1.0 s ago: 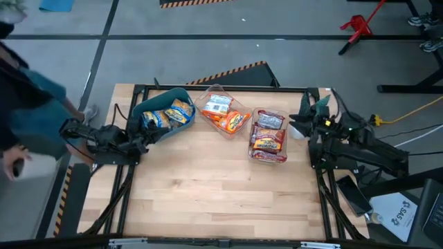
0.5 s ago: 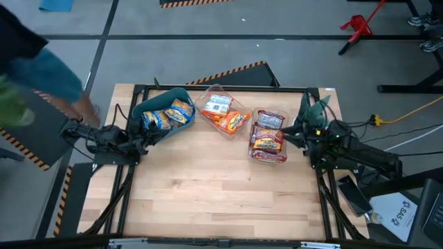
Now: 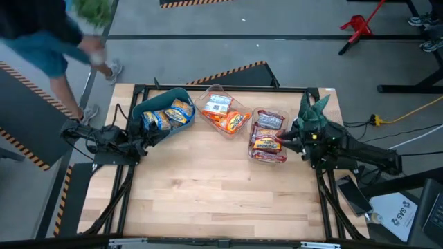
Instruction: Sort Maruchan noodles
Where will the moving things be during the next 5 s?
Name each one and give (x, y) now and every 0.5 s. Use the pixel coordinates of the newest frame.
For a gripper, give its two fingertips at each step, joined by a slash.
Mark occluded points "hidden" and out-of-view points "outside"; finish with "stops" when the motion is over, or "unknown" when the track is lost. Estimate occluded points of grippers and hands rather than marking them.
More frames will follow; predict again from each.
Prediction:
robot's left gripper: (169, 133)/(169, 133) (174, 136)/(174, 136) (174, 145)/(174, 145) (173, 149)/(173, 149) (172, 145)/(172, 145) stops

